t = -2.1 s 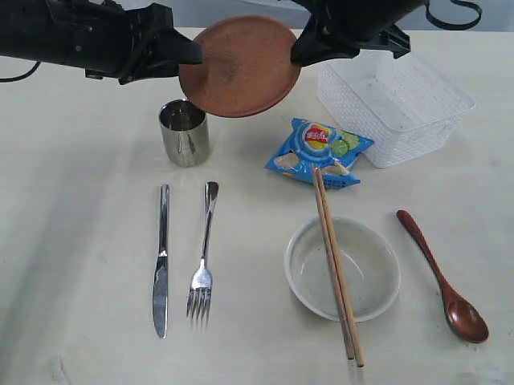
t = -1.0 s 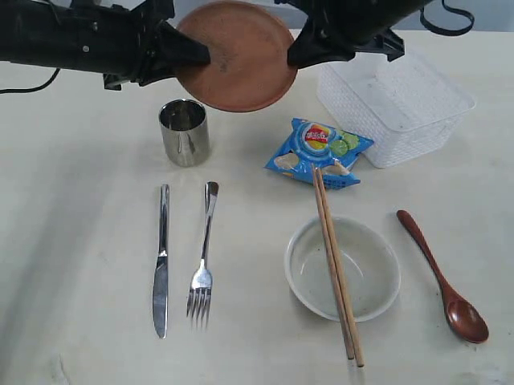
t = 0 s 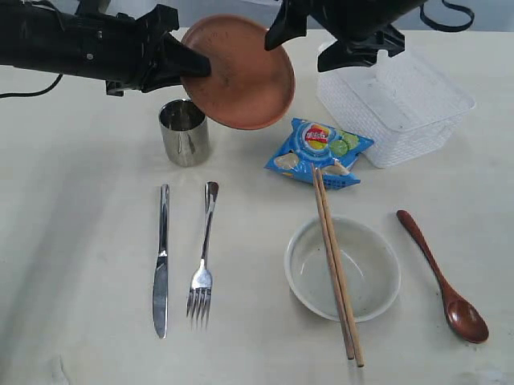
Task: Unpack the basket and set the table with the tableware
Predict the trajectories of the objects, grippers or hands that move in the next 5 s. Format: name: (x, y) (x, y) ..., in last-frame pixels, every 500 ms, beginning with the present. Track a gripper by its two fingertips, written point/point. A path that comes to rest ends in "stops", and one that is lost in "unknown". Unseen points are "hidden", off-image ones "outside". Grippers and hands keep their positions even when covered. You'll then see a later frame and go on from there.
brown round plate: (237, 71) (237, 72) (214, 59) (212, 56) (212, 56) (212, 54) (219, 51) (244, 78) (266, 118) (283, 139) (292, 133)
blue bag of chips: (319, 153) (319, 153) (319, 153) (319, 153) (319, 154) (319, 145) (341, 85) (428, 1) stops
steel cup: (184, 132) (184, 132) (184, 132) (184, 132) (184, 132) (184, 132) (184, 132) (183, 133) (176, 137) stops
robot's left gripper: (203, 73)/(210, 67) (203, 73)/(210, 67) (177, 61)/(183, 54) (178, 61)/(184, 54) (178, 61)/(184, 54) (178, 61)/(184, 54) (181, 42)/(187, 34) (224, 80)/(232, 77) (242, 128)/(250, 124) (254, 132)/(262, 129) (269, 139)/(277, 136)
robot's right gripper: (266, 44)/(316, 66) (327, 39)/(381, 48) (314, 119)/(349, 100) (305, 141)/(336, 121) (308, 153)/(330, 137) (318, 142)/(318, 142) (317, 84)/(317, 84) outside outside stops

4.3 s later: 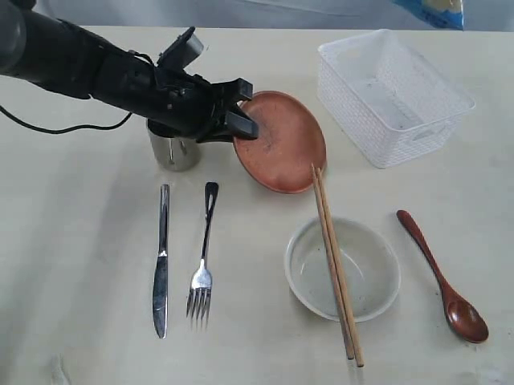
brown round plate: (279, 142) (289, 136) (298, 129) (307, 123) (302, 137) (301, 141) (297, 144) (293, 147) (292, 149) (294, 155) (296, 162)
blue bag of chips: (426, 0) (426, 0) (426, 1) (426, 1) (426, 1) (426, 1) (426, 1) (426, 1) (426, 1) (423, 4) (385, 40)
steel cup: (173, 139) (174, 138) (176, 138) (177, 138) (183, 137) (186, 135) (187, 135) (188, 134) (188, 134) (185, 133) (184, 132)
pair of wooden chopsticks: (336, 265) (339, 265) (343, 265) stops
robot's left gripper: (249, 137)/(257, 133) (259, 133)/(268, 130) (281, 112)/(290, 108) (277, 117)/(286, 114) (272, 134)/(281, 131) (273, 134)/(282, 131) (269, 136)/(286, 130) (262, 139)/(293, 127) (258, 143)/(297, 128) (249, 136)/(290, 117) (243, 54)/(243, 54)
robot's right gripper: outside outside outside outside outside outside outside outside outside outside (388, 25)/(389, 25)

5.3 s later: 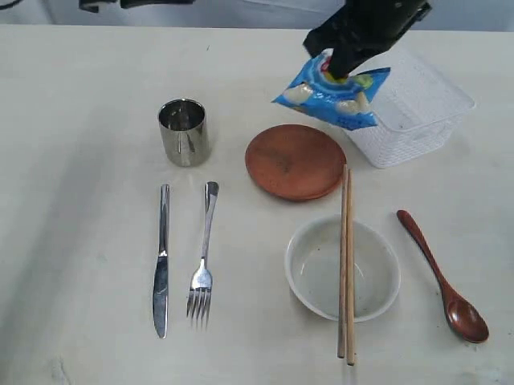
blue bag of chips: (334, 90) (317, 111) (300, 132) (290, 145) stops
pair of wooden chopsticks: (346, 265) (346, 265) (346, 265) (346, 265) (346, 265) (346, 265) (346, 265) (344, 266) (342, 267) (338, 269) (331, 271)
white bowl: (342, 269) (342, 269) (342, 269) (342, 269) (342, 269) (342, 269) (342, 269) (340, 269) (338, 270) (334, 272) (327, 274)
robot's left gripper: outside (134, 11)/(134, 11) (134, 13)/(134, 13) (138, 19)/(138, 19) (98, 92)/(98, 92) (74, 127)/(74, 127) (76, 135)/(76, 135) stops
robot's right gripper: (334, 75)/(334, 75) (294, 117)/(294, 116) (281, 134)/(289, 129) (269, 136)/(300, 119) (315, 79)/(316, 79) (445, 207)/(463, 204) (426, 244)/(441, 236) (411, 254)/(411, 254) (395, 257)/(395, 257) (386, 258)/(386, 258) (378, 258)/(378, 258)

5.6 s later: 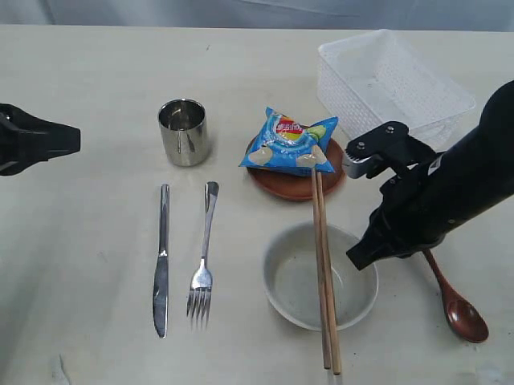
dark wooden spoon: (447, 286) (447, 286) (447, 286) (447, 286) (446, 286) (444, 286) (431, 288) (418, 282) stops
robot's left gripper: (79, 139)/(79, 139) (80, 139)/(80, 139) (80, 139)/(80, 139) (81, 137)/(81, 137) (82, 137)/(82, 137) (82, 137)/(82, 137) (82, 137)/(82, 137) (82, 137)/(82, 137) (80, 134)/(80, 134) (14, 85)/(14, 85) outside
robot's right gripper: (366, 253)/(366, 253) (364, 247)/(364, 247) (368, 235)/(368, 235) (463, 240)/(478, 234) (428, 253)/(453, 244) (414, 271)/(437, 264) (416, 270)/(425, 269) (399, 261)/(409, 261) (397, 246)/(424, 246) (446, 179)/(446, 179) (476, 161)/(476, 161)

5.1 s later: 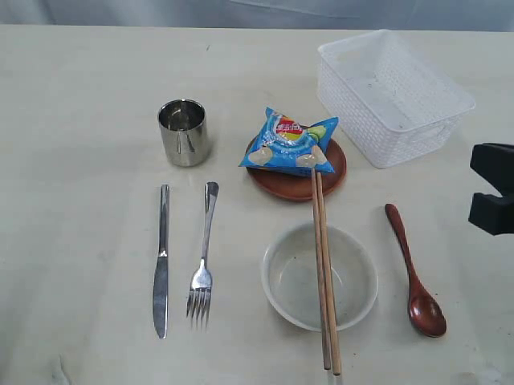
robot's right gripper: (476, 160)/(476, 160) (487, 154)/(487, 154) outside outside stops

